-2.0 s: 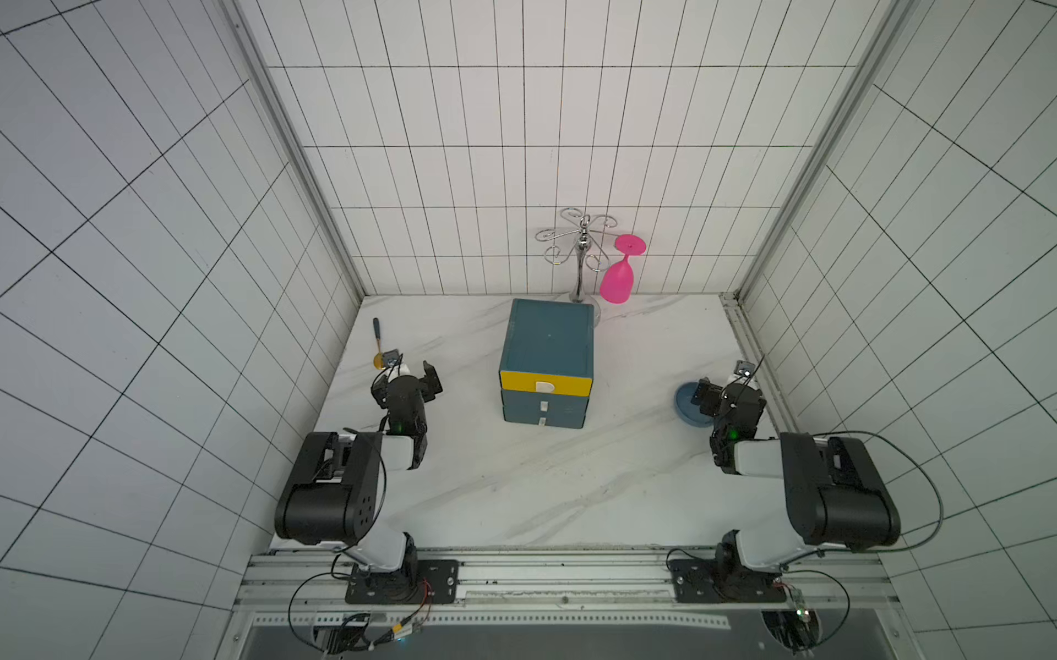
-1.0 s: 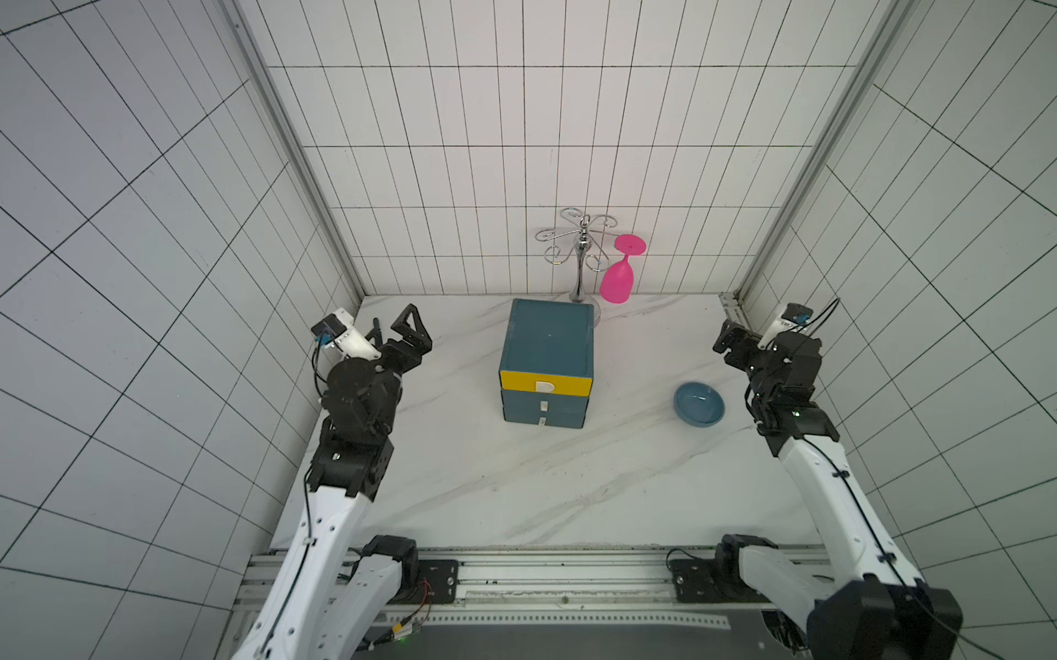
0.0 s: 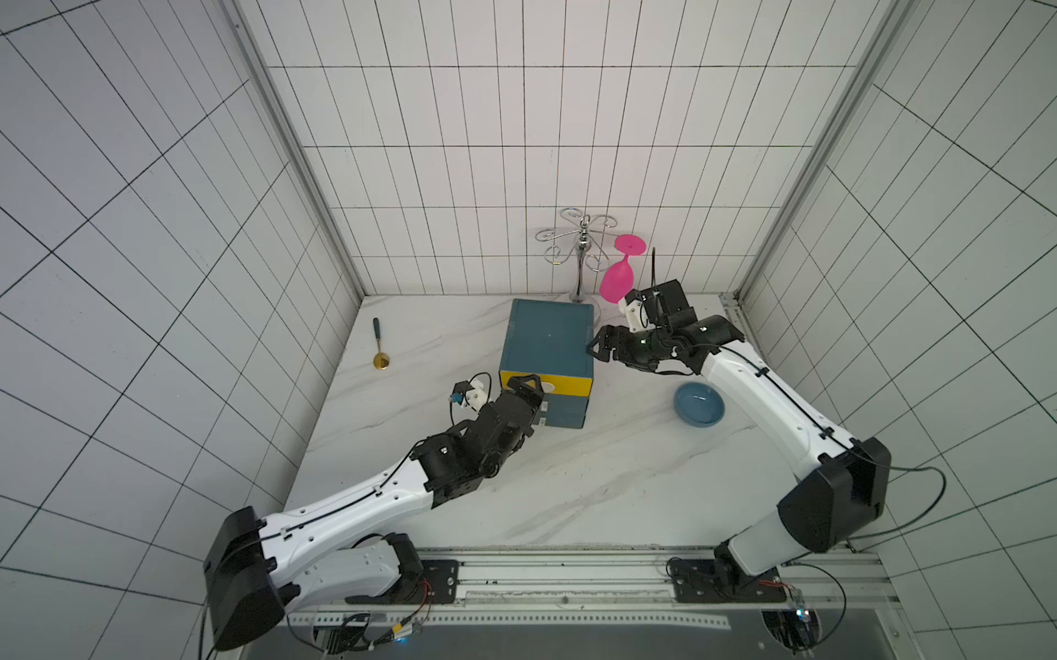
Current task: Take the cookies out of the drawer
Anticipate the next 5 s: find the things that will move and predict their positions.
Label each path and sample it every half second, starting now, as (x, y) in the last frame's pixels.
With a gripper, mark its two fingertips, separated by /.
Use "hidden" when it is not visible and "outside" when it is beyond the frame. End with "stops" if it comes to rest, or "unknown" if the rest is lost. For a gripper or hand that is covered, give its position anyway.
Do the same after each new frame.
robot's left gripper: (522, 410)/(536, 377) (538, 398)/(545, 373) (543, 386)/(545, 372) (541, 415)/(549, 396) (539, 400)/(547, 383) (536, 383)/(543, 370) (541, 381)/(545, 371) (538, 385)/(542, 376) (536, 419)/(538, 415) (523, 432)/(531, 412) (528, 413)/(538, 388)
robot's right gripper: (587, 350)/(618, 357) (585, 346)/(610, 352) (584, 347)/(603, 352) stops

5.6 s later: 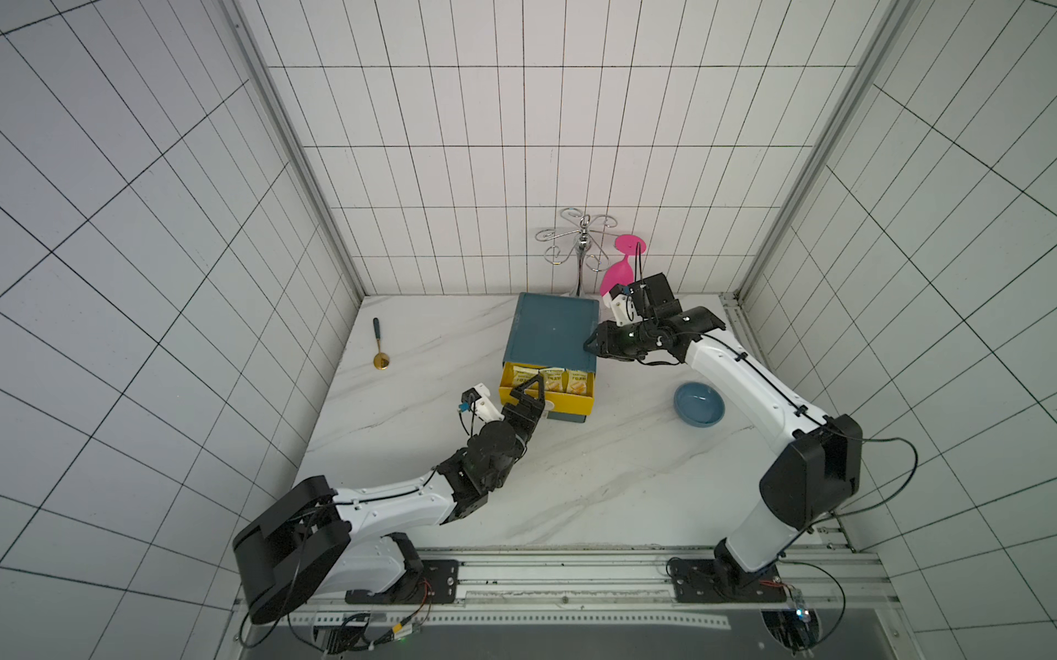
yellow drawer: (548, 371) (543, 388) (538, 404) (534, 412) (530, 417) (533, 417) (534, 416) (536, 415) (537, 417) (524, 419) (517, 419)
yellow cookie packet: (525, 380) (519, 394) (514, 409) (508, 416) (503, 421) (504, 419) (505, 415) (507, 411) (507, 413) (497, 417) (491, 419)
yellow cookie packet: (552, 381) (548, 398) (543, 414) (536, 424) (529, 431) (531, 430) (533, 427) (534, 425) (535, 426) (525, 429) (519, 432)
yellow cookie packet: (576, 384) (572, 402) (568, 419) (562, 429) (552, 439) (554, 438) (555, 436) (556, 435) (558, 436) (548, 439) (542, 441)
robot's left gripper: (530, 401)/(539, 377) (525, 406)/(530, 387) (519, 434)/(522, 415) (511, 446)/(517, 420) (492, 450)/(503, 423) (508, 429)/(518, 408) (512, 427)/(521, 406) (514, 430)/(523, 408) (515, 433)/(523, 411) (504, 438)/(513, 414) (496, 440)/(505, 415)

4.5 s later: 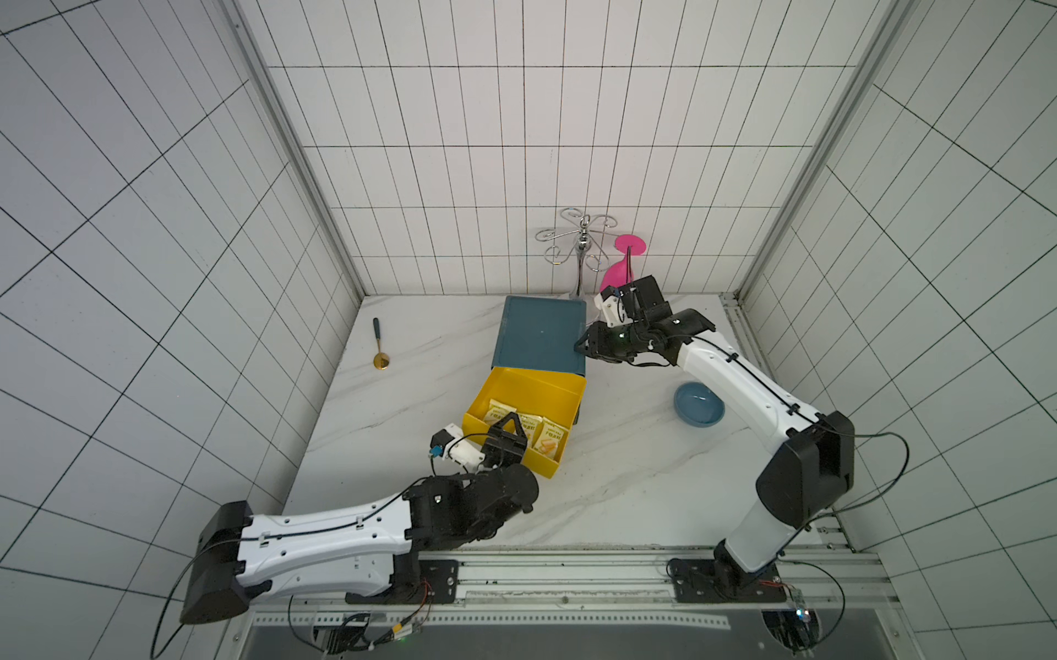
yellow drawer: (524, 419) (517, 419) (514, 417) (514, 413) (513, 408) stops
yellow cookie packet: (548, 439) (542, 441) (538, 441) (539, 435) (539, 430) (533, 425) (530, 430) (532, 429) stops
robot's left gripper: (504, 438)/(513, 414) (496, 440)/(505, 415) (491, 439)/(502, 415) (492, 434)/(504, 410) (486, 432)/(496, 406) (481, 423)/(490, 393) (484, 432)/(492, 403) (486, 432)/(493, 403) (491, 422)/(493, 395) (491, 426)/(493, 400) (486, 432)/(491, 405)

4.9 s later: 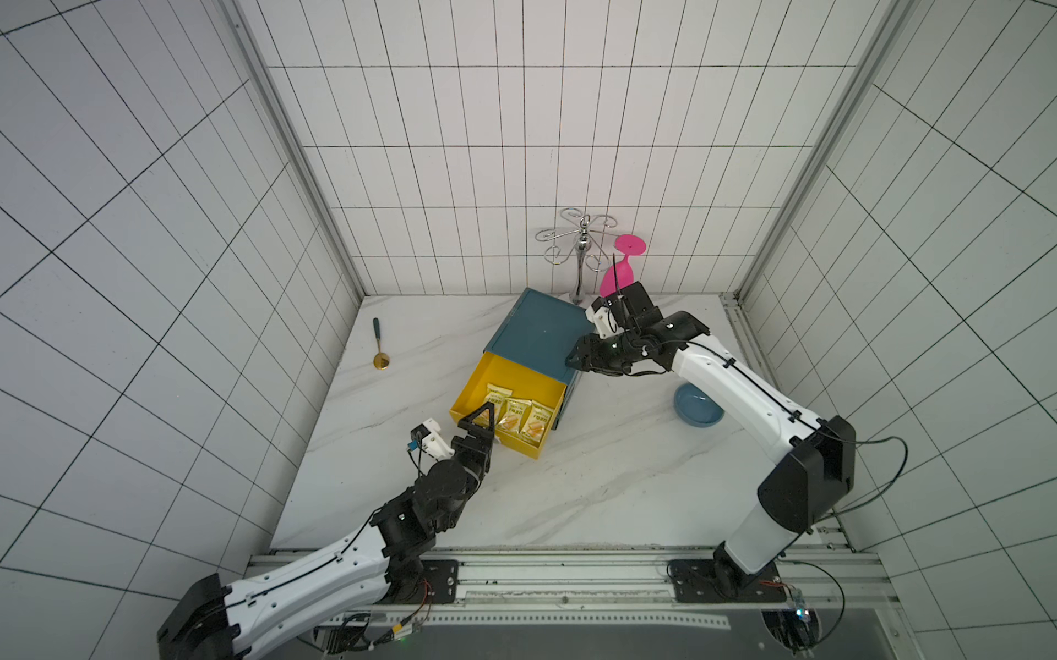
robot's left gripper: (487, 431)/(490, 404) (481, 437)/(485, 410) (434, 437)/(442, 409) (471, 383)/(520, 372) (487, 402)/(529, 405) (486, 412)/(520, 416) (482, 414)/(511, 418) (480, 413)/(514, 418) (489, 412)/(510, 415) (491, 406)/(507, 408) (451, 365)/(472, 363)

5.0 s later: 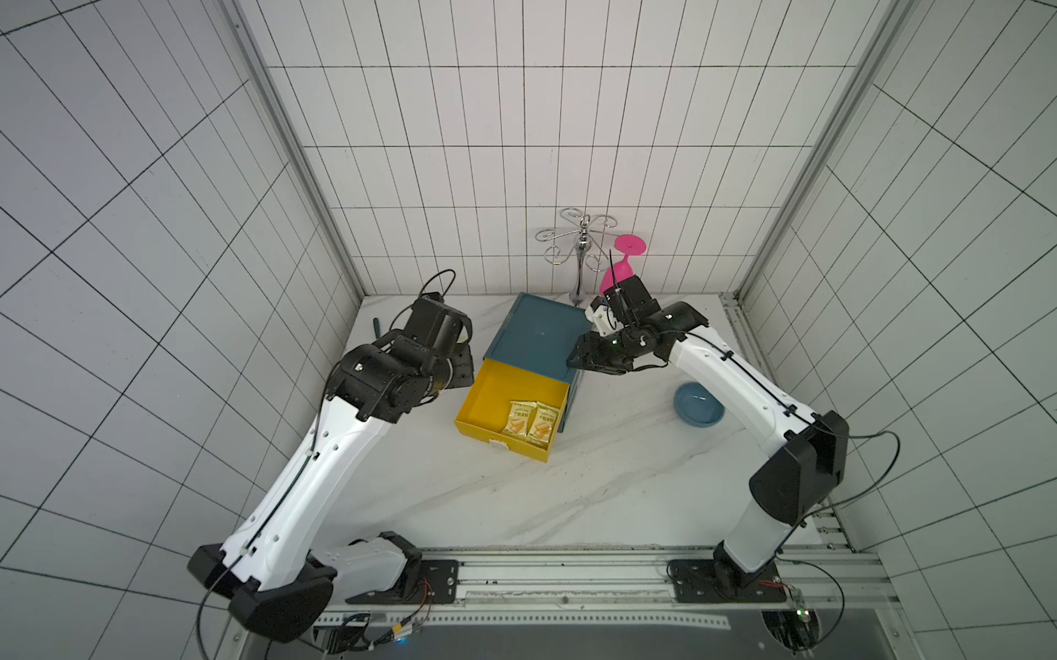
yellow cookie packet: (519, 419) (519, 419) (519, 419) (519, 419) (519, 419) (518, 420) (511, 420) (480, 406) (420, 391) hidden hidden
robot's left gripper: (444, 363)/(465, 361) (402, 398)/(422, 392) (453, 377)/(491, 376) (497, 414)/(534, 422) (495, 414)/(529, 422) (502, 416)/(532, 422) (503, 407)/(521, 409) (479, 379)/(497, 378) (412, 384)/(429, 379) (415, 391)/(449, 378) (503, 388)/(535, 394)

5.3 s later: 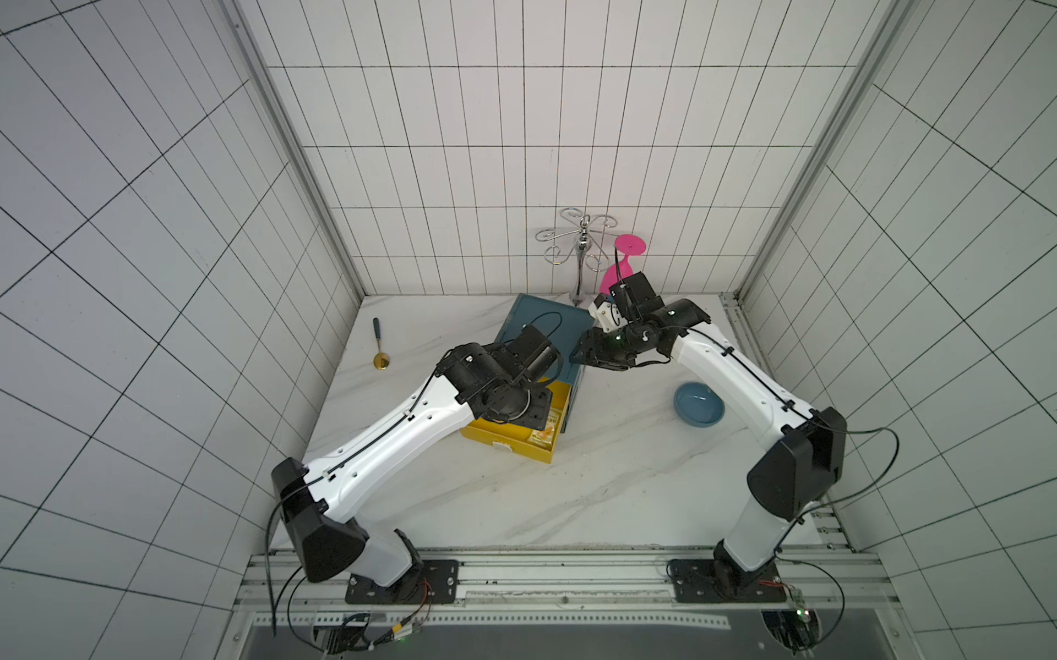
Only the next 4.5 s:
yellow cookie packet: (543, 427) (543, 427) (543, 426) (525, 416) (467, 393) (436, 382) (455, 395) (462, 401) stops
robot's left gripper: (517, 409)/(544, 415) (524, 411)/(547, 415) (533, 406)/(551, 409) (530, 399)/(530, 399) (481, 366)/(482, 366) (422, 374)/(422, 373) (448, 379)/(449, 379) (443, 373)/(462, 363) (477, 275)/(500, 269) (521, 310)/(542, 310)
robot's right gripper: (572, 359)/(592, 363) (572, 359)/(592, 363) (572, 359)/(592, 362) (572, 359)/(592, 362) (573, 358)/(592, 362) (577, 356)/(598, 360) (582, 354)/(603, 359) (587, 345)/(613, 351) (591, 399)/(592, 399) (531, 453)/(532, 452)

